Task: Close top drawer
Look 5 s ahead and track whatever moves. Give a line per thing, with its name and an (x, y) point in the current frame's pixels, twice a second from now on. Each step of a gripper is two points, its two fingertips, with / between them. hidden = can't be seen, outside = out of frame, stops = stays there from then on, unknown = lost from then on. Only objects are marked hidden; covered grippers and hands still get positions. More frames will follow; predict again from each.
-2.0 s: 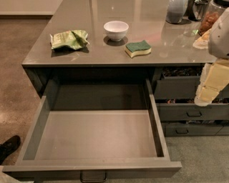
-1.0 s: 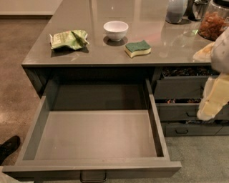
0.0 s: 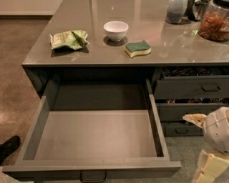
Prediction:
dark grey top drawer: (96, 130) (96, 130) (96, 130) (96, 130) (96, 130) (96, 130) (96, 130) (96, 127) (96, 125) (96, 124) (96, 123)
robot gripper: (183, 117)/(196, 182) (183, 121)/(197, 182) (182, 129)/(197, 182) (178, 158)/(190, 182) (174, 182)/(186, 182) (163, 182)/(174, 182) (157, 179)/(165, 182) (149, 176)/(154, 182) (138, 173)/(141, 182) (127, 171)/(131, 182) (120, 166)/(123, 178)

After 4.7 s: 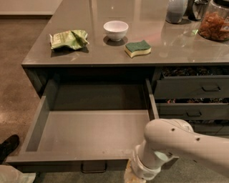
dark grey top drawer: (96, 124) (97, 122) (97, 121) (97, 120) (97, 119) (97, 112) (97, 104) stops
robot gripper: (127, 170)/(131, 182) (116, 163)/(119, 175) (109, 160)/(112, 173) (105, 158)/(109, 173) (100, 156)/(105, 173) (101, 142)/(110, 178) (103, 129)/(115, 182) (103, 128)/(115, 182) (108, 123)/(114, 179) (113, 110)/(114, 165) (112, 96)/(112, 149)

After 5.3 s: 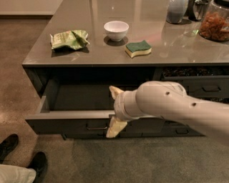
dark grey top drawer: (97, 104) (97, 104) (97, 104) (97, 104) (98, 103) (98, 101) (98, 99) stops
robot gripper: (110, 87)/(110, 137) (104, 79)/(104, 125) (99, 78)/(100, 121) (97, 80)/(97, 120) (96, 80)/(96, 116) (96, 81)/(95, 113) (97, 80)/(97, 120) (99, 77)/(98, 115) (101, 74)/(99, 111) (98, 81)/(97, 108) (96, 91)/(97, 105)

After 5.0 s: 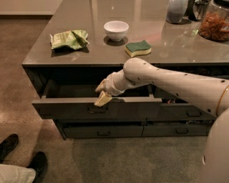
dark grey top drawer: (98, 97) (98, 93) stops
robot gripper: (96, 91)/(97, 105) (97, 89)/(97, 94) (100, 86)/(100, 89) (102, 86)/(102, 89) (102, 86)/(102, 89) (103, 86)/(102, 89) (103, 85)/(102, 88) (103, 84)/(103, 87) (106, 84)/(106, 86) (104, 88)/(103, 91) (102, 92)/(101, 96)

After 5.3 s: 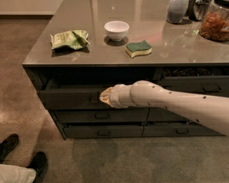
dark grey top drawer: (98, 92) (98, 92) (98, 91) (98, 91) (98, 90) (98, 89) stops
robot gripper: (101, 95)/(100, 99) (102, 91)/(101, 95) (103, 88)/(102, 91) (102, 87)/(101, 90) (101, 85)/(101, 88) (101, 84)/(101, 87) (101, 83)/(101, 85) (102, 82)/(101, 85) (102, 82)/(101, 84) (102, 82)/(101, 84) (103, 84)/(103, 86)

